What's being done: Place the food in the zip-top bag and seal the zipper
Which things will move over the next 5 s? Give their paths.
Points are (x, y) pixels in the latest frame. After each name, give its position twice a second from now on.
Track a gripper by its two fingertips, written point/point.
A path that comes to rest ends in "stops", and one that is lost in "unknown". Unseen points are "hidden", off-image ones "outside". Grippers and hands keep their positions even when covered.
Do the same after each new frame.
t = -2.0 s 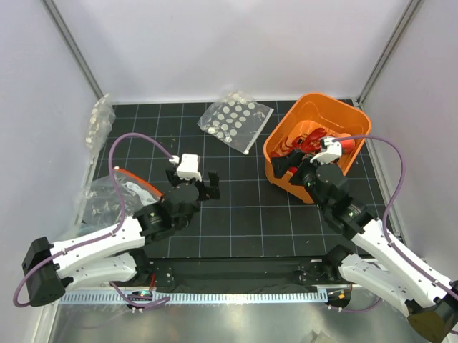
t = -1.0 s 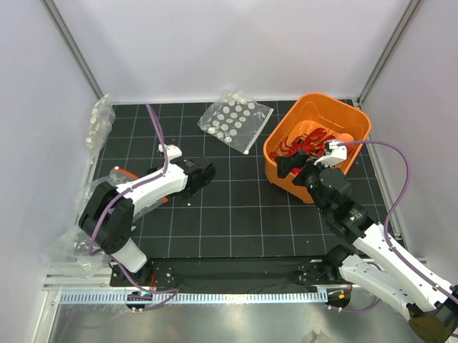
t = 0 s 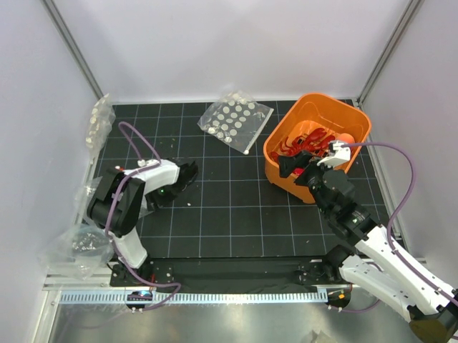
clear zip-top bag with orange zipper: (119, 197) (119, 197) (119, 197) (119, 197) (119, 197) (134, 188) (181, 169) (222, 169) stops
robot's left gripper: (149, 208)/(158, 203) (167, 211)/(167, 211) (149, 215)/(170, 198) (144, 229)/(154, 207) (137, 223)/(142, 200) (144, 198)/(144, 198) (204, 177)/(204, 177) (180, 184)/(202, 179) (205, 184)/(228, 190) (211, 171)/(231, 180) (221, 181)/(234, 192)
robot's right gripper: (280, 156)/(303, 161) (280, 156)/(302, 161) (277, 157)/(300, 161) (276, 158)/(299, 161) (276, 159)/(298, 162) (274, 159)/(297, 162) stops

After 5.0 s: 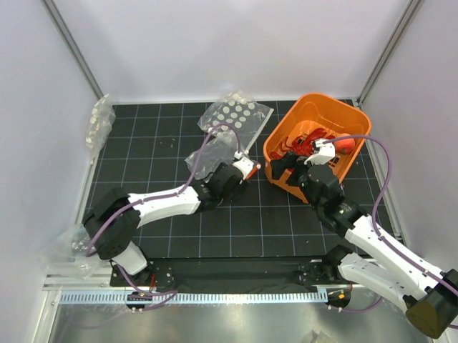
clear zip-top bag with orange zipper: (222, 169) (222, 168) (222, 168) (220, 168) (207, 170) (196, 173) (193, 176) (193, 177) (193, 177) (193, 177) (193, 172)
robot's left gripper: (220, 181)/(234, 192) (217, 181)/(226, 188) (219, 188)/(219, 188) (216, 183)/(216, 183) (203, 177)/(203, 177) (206, 176)/(206, 176) (198, 178)/(216, 178) (195, 178)/(220, 187) (199, 185)/(217, 199) (200, 187)/(212, 198) (198, 190)/(205, 197)
robot's right gripper: (272, 161)/(296, 164) (272, 162)/(295, 165) (271, 163)/(295, 166) (263, 166)/(286, 166) (243, 173)/(261, 171) (224, 188)/(235, 186) (225, 189)/(240, 187) (248, 169)/(269, 170) (265, 166)/(288, 169) stops

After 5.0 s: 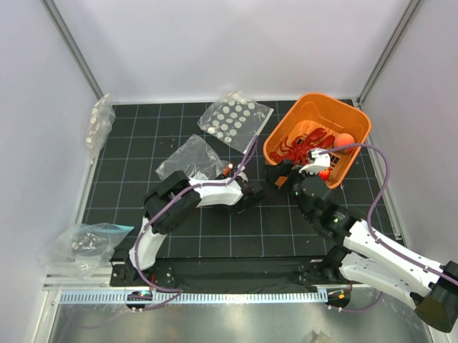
clear zip-top bag with orange zipper: (193, 171) (193, 166) (197, 159) (199, 160) (207, 167) (220, 171) (231, 171) (232, 169) (234, 169) (230, 166) (235, 160)
robot's left gripper: (199, 191)/(205, 198) (199, 188)/(199, 188) (197, 182)/(197, 182) (208, 184)/(208, 184) (219, 187)/(219, 187) (230, 192)/(230, 192) (212, 185)/(216, 186) (203, 181)/(220, 184) (216, 186)/(224, 189) (215, 179)/(215, 179) (205, 179)/(207, 180)
robot's right gripper: (267, 165)/(290, 168) (267, 165)/(291, 168) (256, 172)/(278, 173) (234, 185)/(248, 184) (229, 187)/(241, 185) (233, 183)/(235, 183) (223, 189)/(223, 189) (228, 188)/(228, 188) (228, 189)/(228, 189) (241, 180)/(241, 180) (261, 171)/(263, 171)

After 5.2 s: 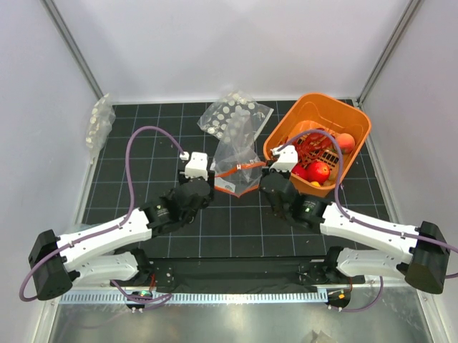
clear zip-top bag with orange zipper: (238, 157) (232, 169) (229, 166) (226, 164) (227, 164) (226, 169) (220, 177) (216, 179) (219, 178) (229, 178) (241, 175)
red toy lobster: (303, 148) (303, 148) (303, 148) (303, 148) (303, 148) (303, 148) (303, 148) (305, 140) (312, 114) (311, 110) (302, 142)
orange plastic basket: (317, 146) (317, 146) (317, 146) (317, 146) (317, 146) (317, 146) (317, 146) (316, 141) (316, 136) stops
round red toy fruit: (318, 171) (318, 171) (318, 171) (318, 171) hidden hidden (320, 172) (325, 166) (323, 157) stops
robot's left gripper: (196, 178)/(211, 180) (206, 179)/(228, 186) (220, 179)/(220, 179) (214, 162)/(214, 162) (223, 179)/(223, 179) (224, 165)/(224, 165) (213, 182)/(213, 182) (210, 185)/(210, 185) (214, 178)/(214, 178) (225, 184)/(225, 184) (241, 184)/(241, 184)
robot's right gripper: (265, 168)/(265, 168) (247, 178)/(247, 178) (246, 179)/(247, 179) (256, 162)/(279, 161) (258, 165)/(284, 163) (297, 122)/(324, 132) (295, 144)/(313, 161) (291, 146)/(301, 158) (311, 119)/(318, 125) (307, 124)/(313, 127) (301, 164)/(306, 166)

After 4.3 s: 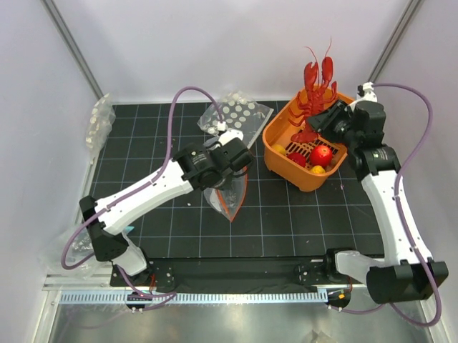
clear zip-top bag with orange zipper: (225, 179) (237, 176) (247, 173) (235, 165) (225, 159) (225, 159) (224, 159) (223, 161) (221, 162) (219, 166) (218, 170)
red toy lobster: (313, 99) (305, 131) (296, 163) (291, 181) (284, 197) (272, 197) (260, 197) (259, 200) (259, 204) (258, 199) (254, 194)
robot's left gripper: (220, 181)/(220, 181) (233, 187)/(233, 187) (242, 175)/(242, 175) (218, 165)/(218, 165) (220, 157)/(220, 157) (220, 156)/(220, 156) (220, 157)/(220, 157) (215, 162)/(215, 162) (215, 164)/(215, 164) (218, 168)/(218, 168) (226, 174)/(226, 174)
robot's right gripper: (310, 119)/(316, 123) (300, 152)/(306, 154) (299, 184)/(304, 185) (298, 209)/(303, 210) (291, 211)/(296, 213) (280, 210)/(285, 212) (271, 211)/(276, 213) (269, 212)/(274, 213) (273, 217)/(278, 217) (274, 216)/(280, 217) (264, 207)/(271, 208)

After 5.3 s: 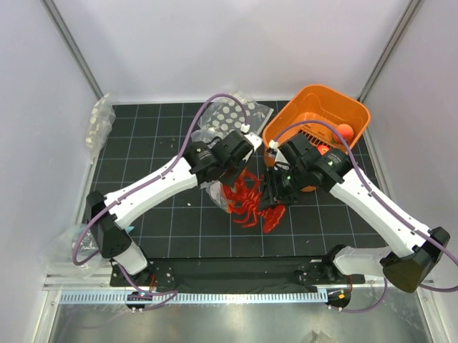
clear zip-top bag with orange zipper: (219, 171) (218, 174) (220, 175) (222, 176) (220, 177) (217, 178) (220, 180) (229, 181) (228, 185) (224, 189) (223, 190)
red toy lobster: (250, 197) (245, 192) (243, 191) (242, 190) (240, 190) (238, 192) (237, 197) (237, 206) (250, 236) (260, 241) (263, 243)
robot's left gripper: (231, 178)/(231, 178) (232, 183)/(232, 183) (219, 175)/(219, 175) (223, 178)/(223, 178) (229, 182)/(229, 182) (229, 185)/(229, 185) (234, 181)/(234, 181) (238, 191)/(238, 191) (243, 196)/(243, 196) (232, 198)/(232, 198) (228, 193)/(228, 193)
robot's right gripper: (260, 209)/(267, 209) (257, 202)/(264, 203) (263, 204)/(270, 204) (257, 199)/(266, 201) (245, 199)/(252, 201) (243, 202)/(250, 204) (246, 197)/(255, 199) (240, 192)/(241, 192) (260, 213)/(262, 213) (271, 242)/(294, 246) (268, 246)/(293, 250)

